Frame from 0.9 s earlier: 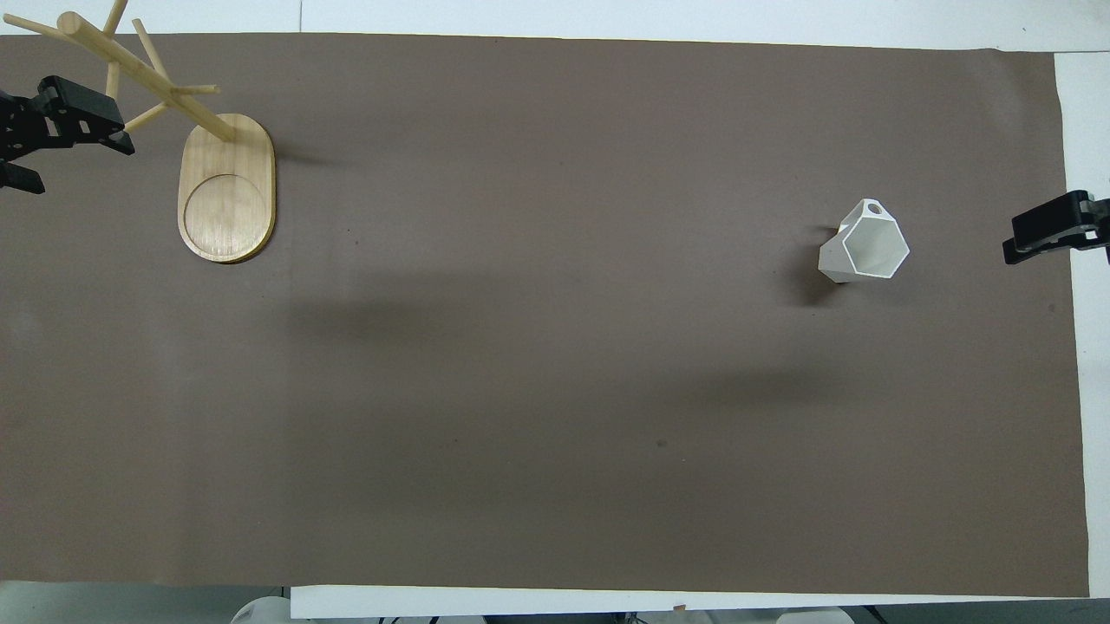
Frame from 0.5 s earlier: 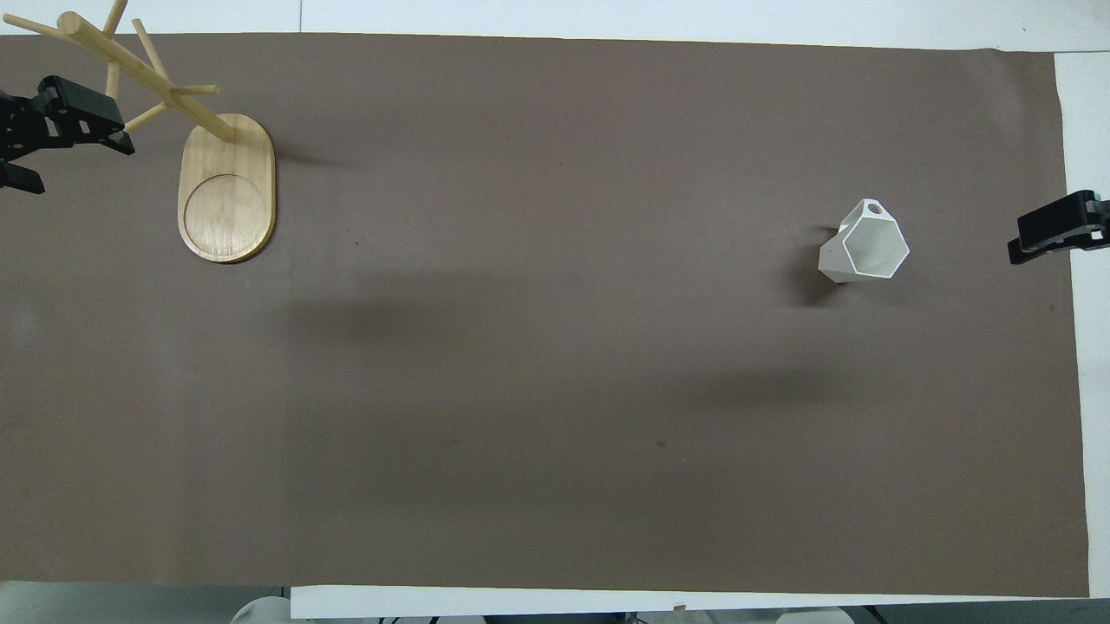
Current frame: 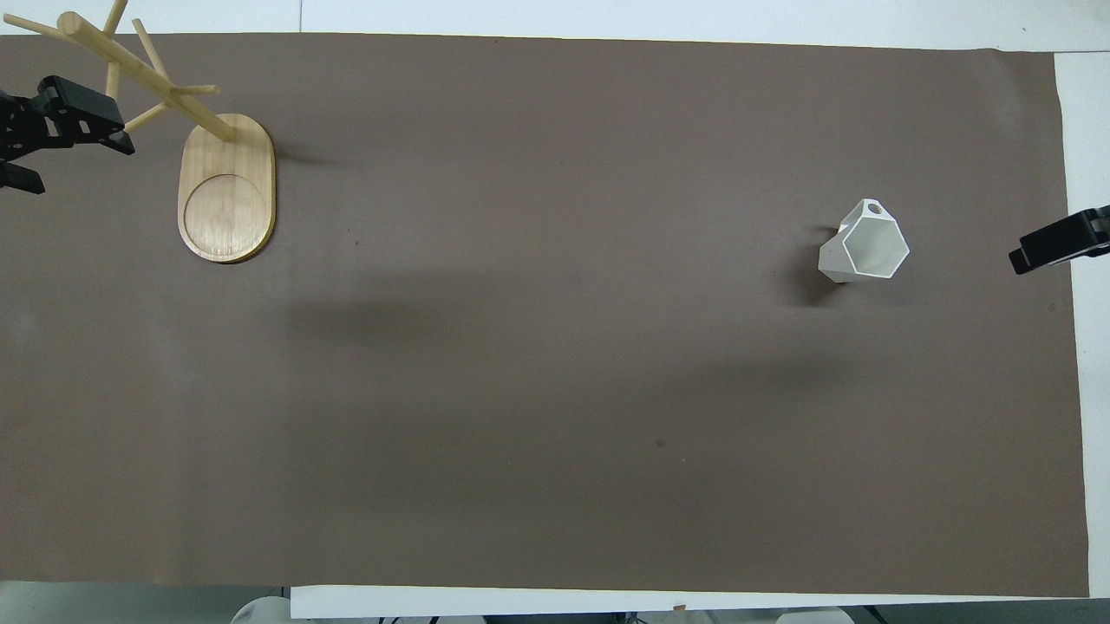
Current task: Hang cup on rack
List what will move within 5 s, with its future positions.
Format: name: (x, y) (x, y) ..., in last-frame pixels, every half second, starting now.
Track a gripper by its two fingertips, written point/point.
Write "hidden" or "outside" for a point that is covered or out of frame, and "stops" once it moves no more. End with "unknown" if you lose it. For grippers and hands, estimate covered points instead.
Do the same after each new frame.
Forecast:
white faceted cup: (864, 243) (864, 243) (864, 243) (864, 243) (864, 243) (864, 243) (861, 243) (851, 241) (755, 191) (609, 184) (575, 181)
robot's left gripper: (117, 142)/(33, 179) (117, 142)/(33, 179) (117, 142)/(33, 179) (117, 142)/(33, 179) (117, 142)/(33, 179) (117, 142)/(33, 179) (117, 142)/(33, 179) (124, 133)/(40, 169) (191, 119)/(105, 149) (425, 188)/(343, 209) (489, 178)/(413, 206)
robot's right gripper: outside/(1021, 261) (1053, 181)/(1024, 246) (988, 218)/(987, 283) (917, 223)/(916, 285) (879, 224)/(879, 284) (862, 222)/(862, 282) (838, 231)/(838, 290) (823, 233)/(824, 280) (718, 182)/(720, 235) (580, 178)/(575, 230) (542, 174)/(532, 228)

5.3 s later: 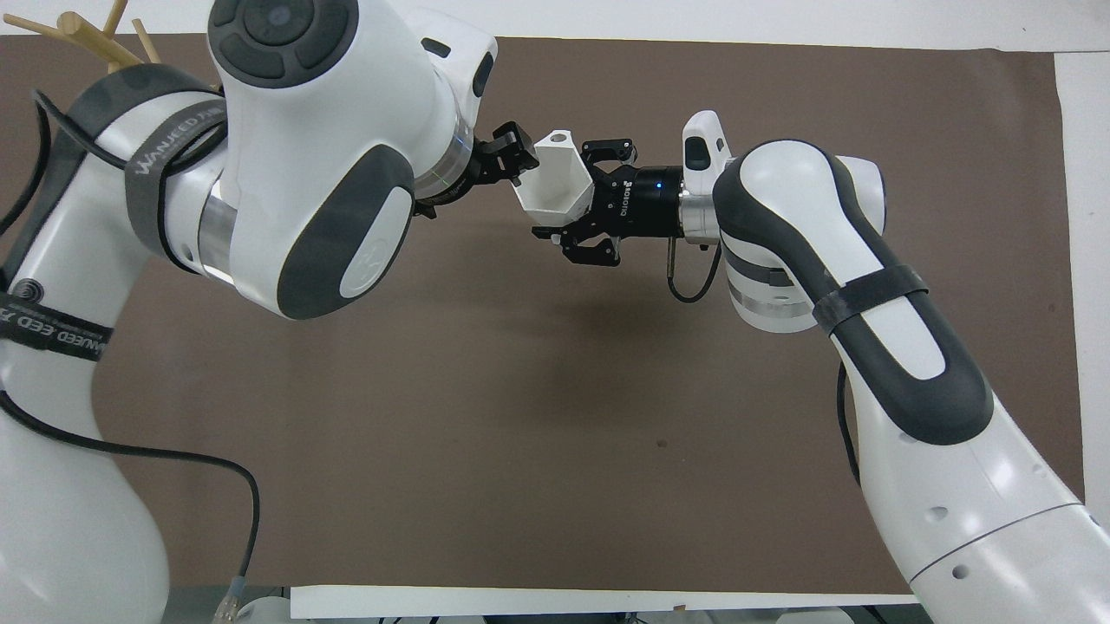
white faceted cup: (553, 179) (555, 179) (555, 179) (552, 175) (506, 130) (409, 100) (302, 80) (271, 108) (248, 110) (234, 115) (224, 110)
robot's left gripper: (508, 174)/(430, 205) (544, 179)/(472, 210) (529, 194)/(509, 204) (522, 193)/(520, 194) (486, 156)/(484, 157) (315, 39)/(313, 42) (282, 117)/(282, 119) (253, 142)/(252, 145) (232, 140)/(231, 142) (219, 147)/(218, 149) (217, 155)/(215, 161)
robot's right gripper: (546, 175)/(536, 228) (548, 174)/(537, 227) (548, 174)/(537, 227) (554, 167)/(540, 231) (595, 151)/(578, 220) (799, 173)/(791, 244) (945, 152)/(915, 215) (1088, 178)/(1019, 216) outside/(1051, 260) outside/(1052, 278) outside/(1043, 284)

